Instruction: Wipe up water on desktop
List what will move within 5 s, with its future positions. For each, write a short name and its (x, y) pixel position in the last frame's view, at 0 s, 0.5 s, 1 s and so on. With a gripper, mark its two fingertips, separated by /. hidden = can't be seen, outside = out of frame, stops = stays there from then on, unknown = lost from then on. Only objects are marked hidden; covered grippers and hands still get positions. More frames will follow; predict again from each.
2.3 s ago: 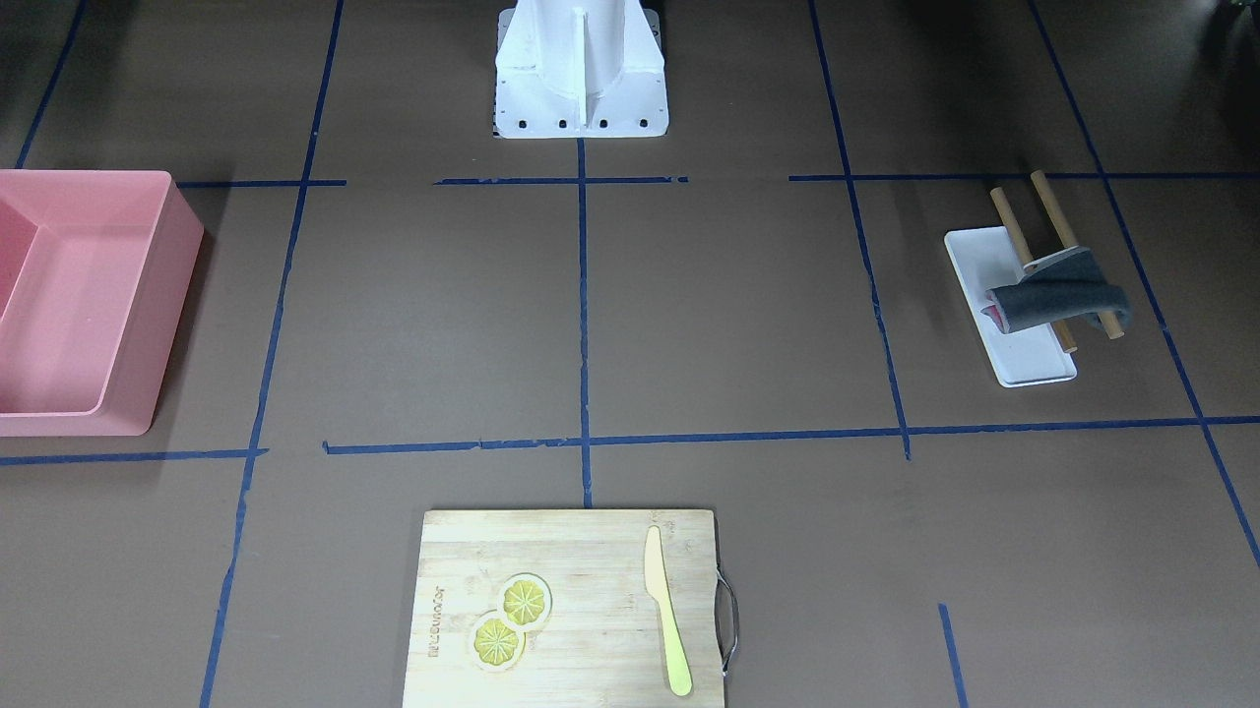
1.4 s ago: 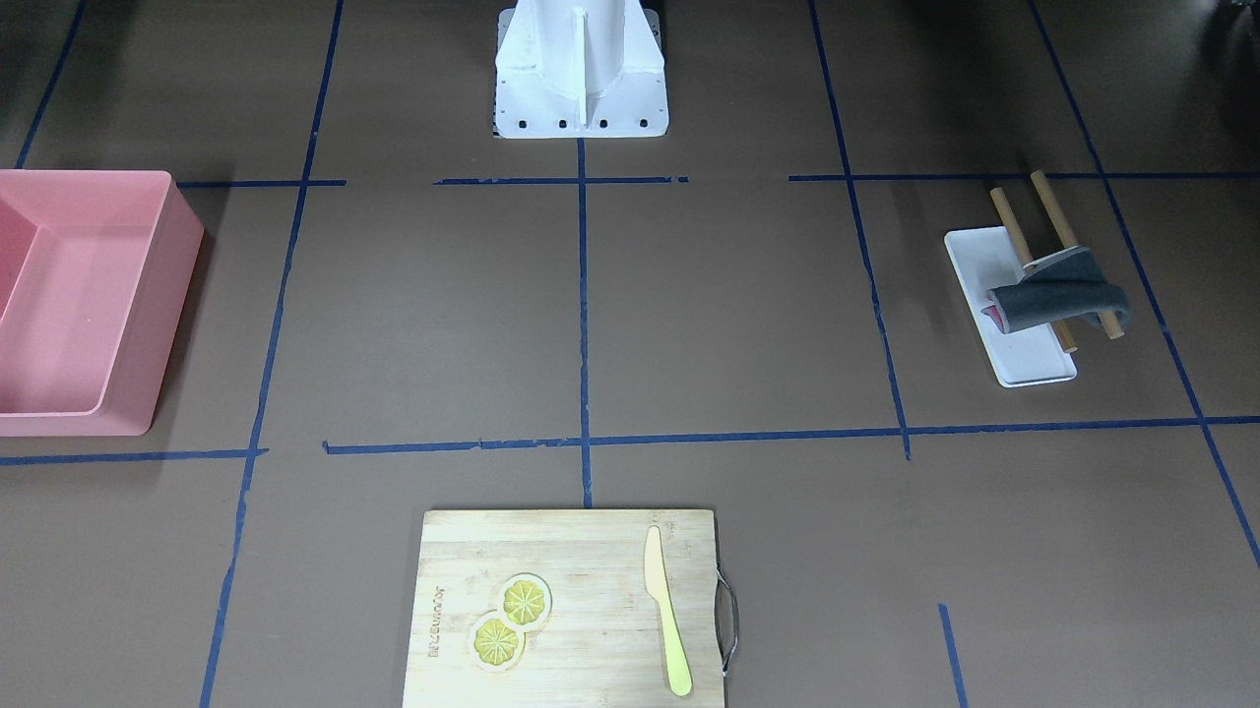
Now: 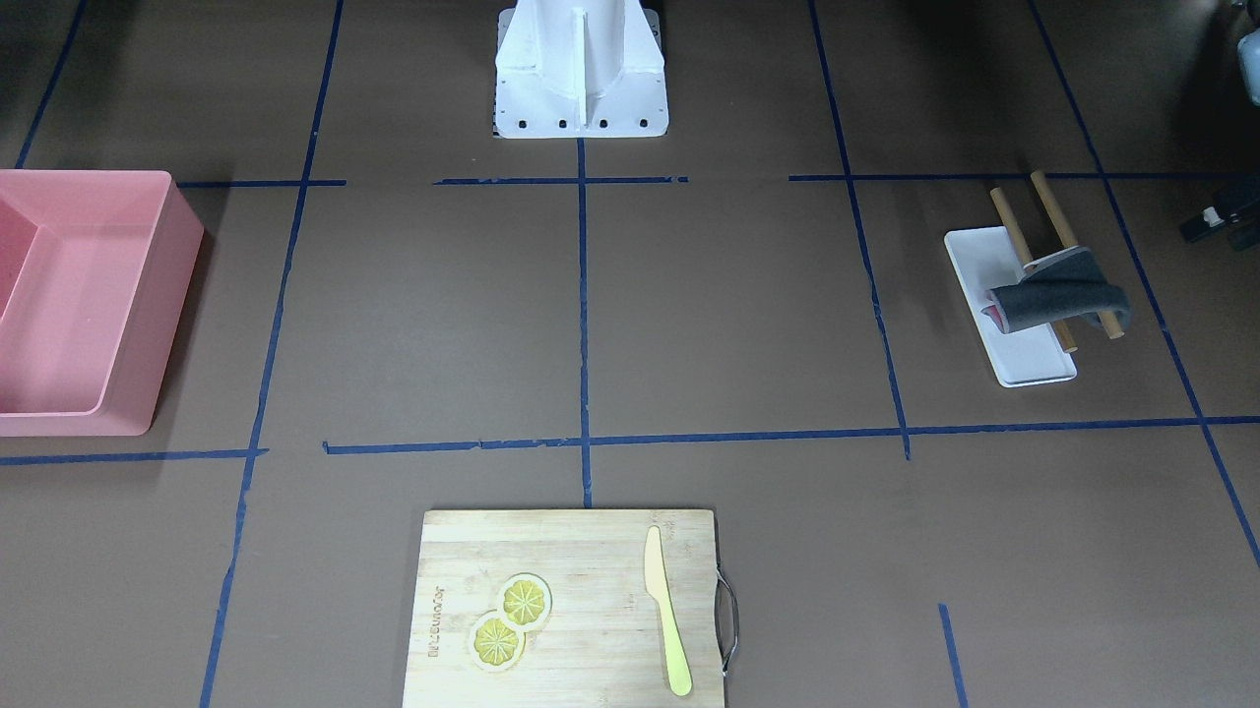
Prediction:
dark grey cloth: (1057, 295) (1057, 295) (1057, 295) (1057, 295) (1057, 295) (1057, 294) (1058, 293) (1060, 292) (1063, 288) (1064, 272) (1063, 257)
robot's left gripper: (1229, 249)/(1183, 240) (1193, 270)/(1150, 260) (1163, 284)/(1121, 277) (1145, 287)/(1104, 280) (1129, 290)/(1091, 284) (1115, 292)/(1091, 289) (1110, 292)/(1093, 291) (1100, 290)/(1092, 289) (1093, 284)/(1092, 284) (1098, 247)/(1097, 246) (1095, 244)/(1094, 244)

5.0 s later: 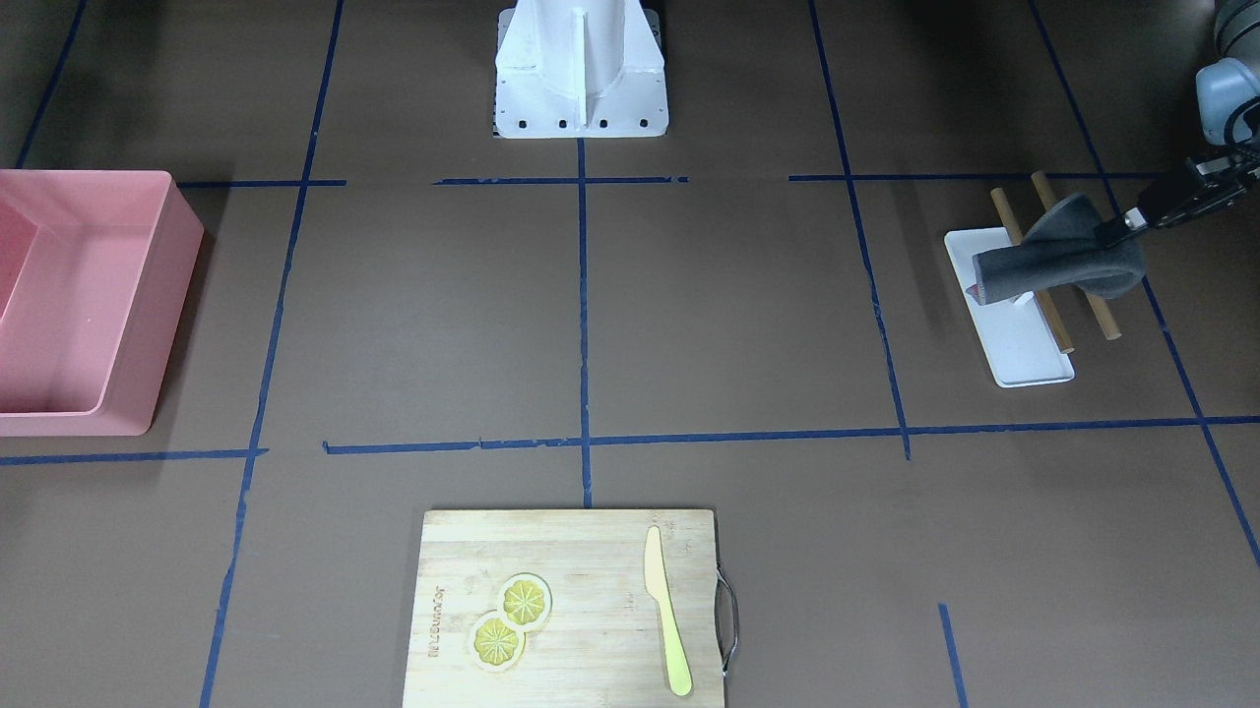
dark grey cloth: (1065, 256) (1017, 280) (968, 305) (888, 286) (809, 267) (734, 247) (683, 215) (650, 195) (638, 189) stops
robot's left gripper: (1096, 244)/(1096, 243) (1061, 259)/(1060, 259) (1004, 287)/(1003, 287) (912, 288)/(910, 288) (806, 258)/(804, 257) (730, 218)/(729, 217) (694, 189)/(692, 187) (661, 165)/(660, 163) (651, 159)/(650, 157) stops
robot's right gripper: outside outside (202, 316)/(115, 363) (487, 225)/(412, 285) (567, 171)/(505, 233) (589, 151)/(532, 214) (604, 136)/(550, 200) (614, 128)/(562, 192) (618, 131)/(571, 189) (612, 147)/(580, 185) (598, 168)/(597, 169)

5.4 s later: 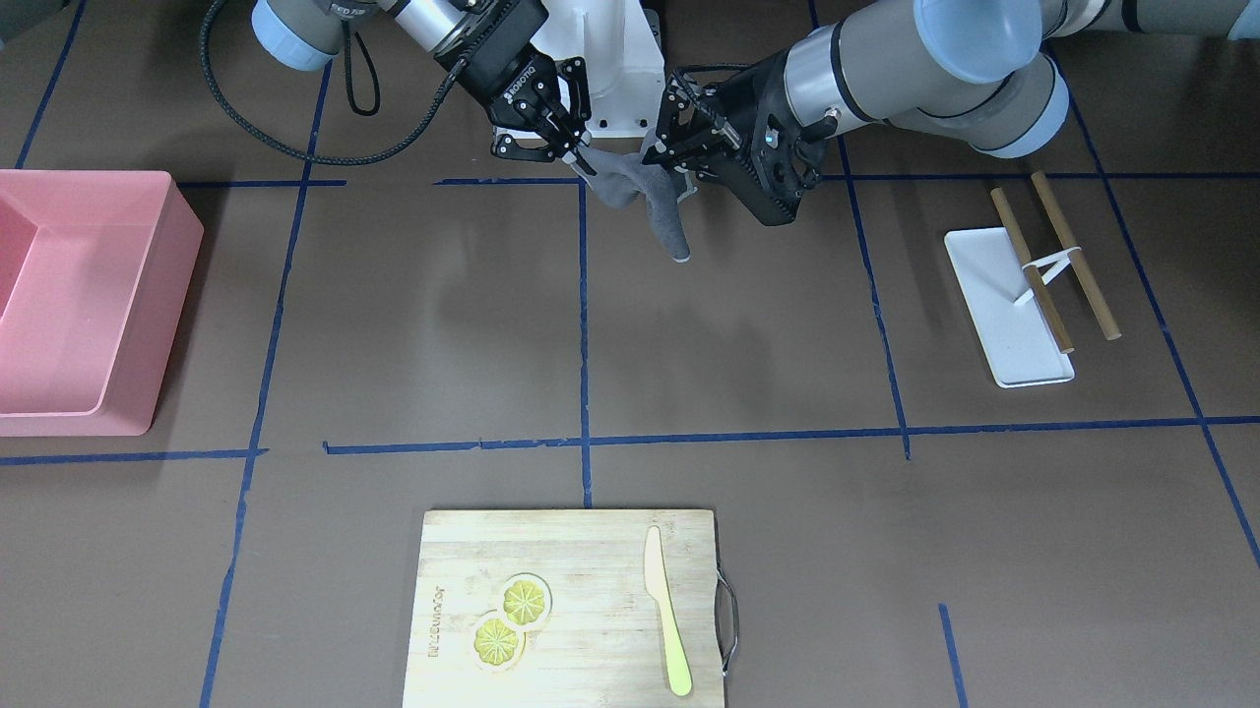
dark grey cloth: (644, 189) (611, 204) (571, 218) (512, 232) (454, 246) (419, 236) (421, 211) (437, 211) (416, 263) (347, 340) (318, 379)
robot's left gripper: (652, 163)/(648, 159) (670, 173)/(629, 134) (685, 179)/(626, 125) (721, 191)/(658, 141) (847, 212)/(783, 166) (1047, 251)/(980, 216) (1211, 259)/(1131, 236) (1258, 249)/(1178, 231) stops
robot's right gripper: (599, 167)/(597, 169) (599, 166)/(597, 168) (595, 162)/(593, 164) (534, 163)/(532, 164) (470, 189)/(468, 190) (429, 191)/(427, 191) (423, 145)/(421, 146) (440, 157)/(438, 157) (413, 256)/(411, 256) (324, 342)/(322, 342) (267, 382)/(265, 382)

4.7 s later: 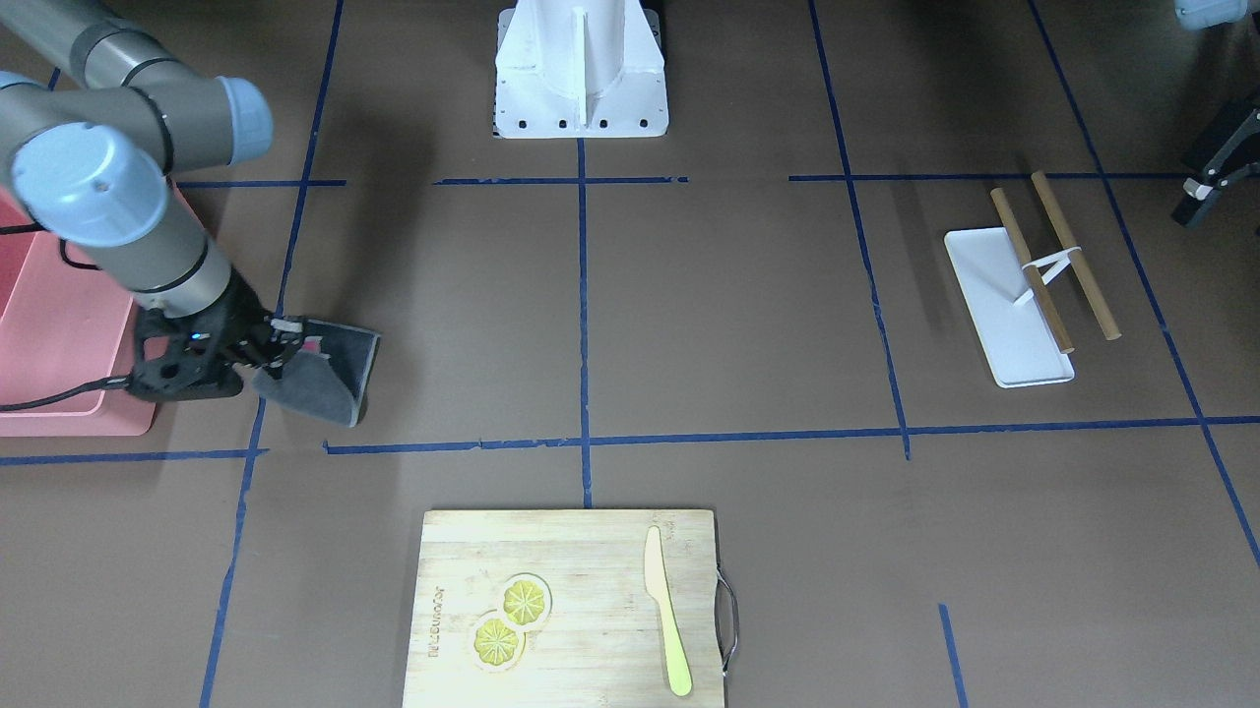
dark grey cloth: (321, 370) (316, 385) (371, 322) (406, 282) (403, 289) (391, 300) (339, 332) (287, 364) hidden hidden hidden
robot's left gripper: outside/(1183, 227) outside/(1182, 228) outside/(1182, 232) outside/(1182, 237) outside/(1182, 237) outside/(1182, 237) outside/(1182, 231) outside/(1184, 234) outside/(1192, 235) outside outside
robot's right gripper: (285, 368)/(283, 369) (291, 370)/(289, 370) (378, 301)/(376, 301) (453, 211)/(451, 212) (451, 209)/(450, 209) (391, 283)/(389, 283) (318, 339)/(316, 339) (264, 340)/(262, 340) (143, 248)/(141, 248) outside outside

